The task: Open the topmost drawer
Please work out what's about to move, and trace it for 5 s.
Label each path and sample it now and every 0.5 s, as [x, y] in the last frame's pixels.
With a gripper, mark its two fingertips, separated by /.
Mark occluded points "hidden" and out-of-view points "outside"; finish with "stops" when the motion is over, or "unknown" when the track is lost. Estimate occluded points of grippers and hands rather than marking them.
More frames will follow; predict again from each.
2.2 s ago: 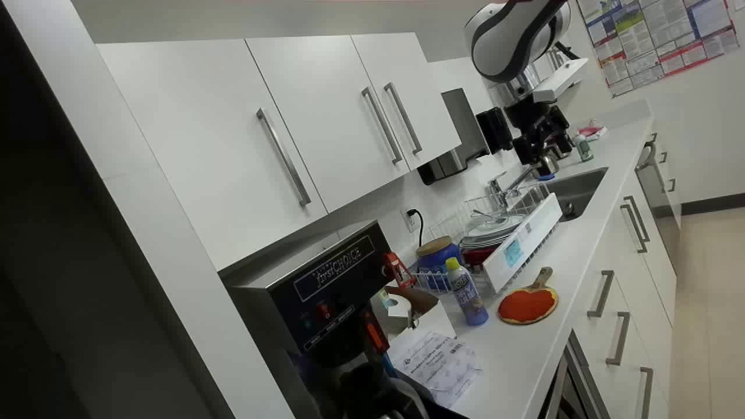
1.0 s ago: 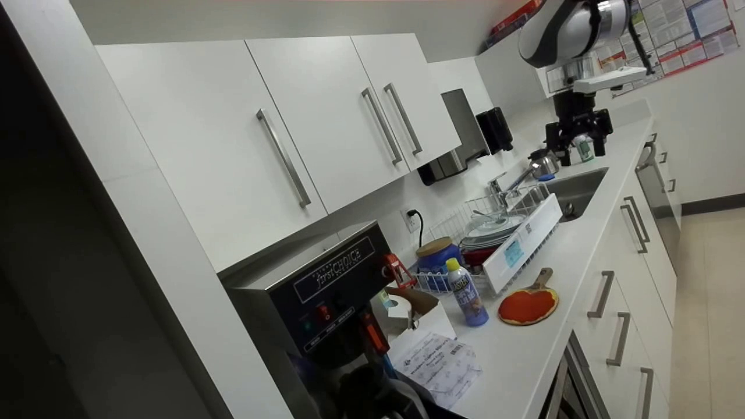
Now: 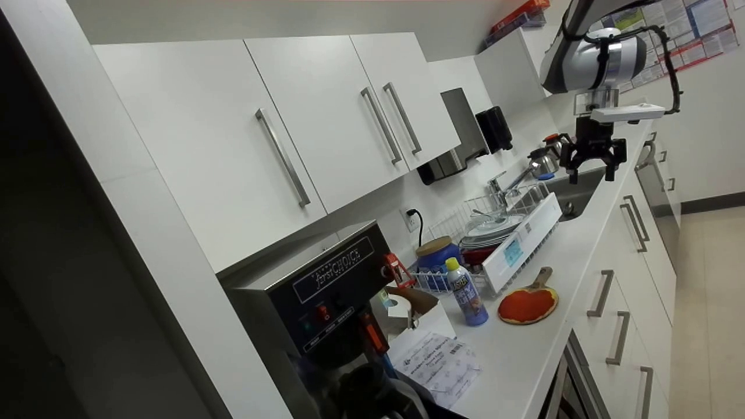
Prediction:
gripper: [606, 181]/[574, 184] [626, 204]/[589, 199] [647, 245]/[613, 230] [647, 251]/[612, 236] [655, 265]/[621, 249] [664, 292]/[633, 272] [666, 298]/[636, 276] [654, 300]/[627, 278] [638, 300]/[618, 275] [630, 300]/[613, 275] [617, 303]/[602, 279]

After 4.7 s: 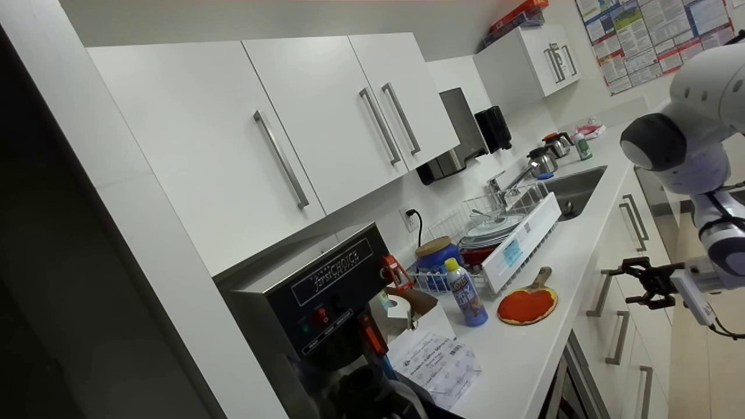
white drawer with metal handle: [597, 296] [597, 296] [597, 296] [597, 296] [599, 296] [609, 299] [622, 302] [633, 302] [644, 303] [650, 304] [651, 304]
gripper: [626, 301]/[610, 276] [614, 304]/[599, 280] [603, 304]/[593, 288] [598, 297]/[595, 293] [601, 297]/[599, 293] [623, 297]/[621, 292] [653, 297]/[651, 292] [694, 297]/[692, 292] [707, 297]/[705, 292] [724, 313]/[713, 291] outside/[737, 283]

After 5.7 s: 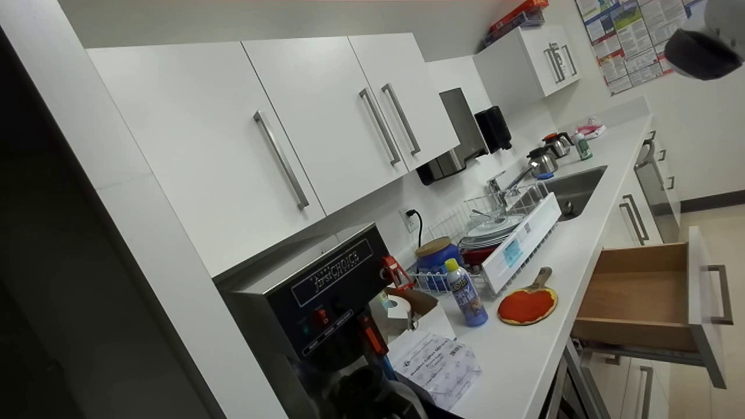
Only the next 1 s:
gripper: outside outside/[728, 198] [699, 215]/[660, 206]

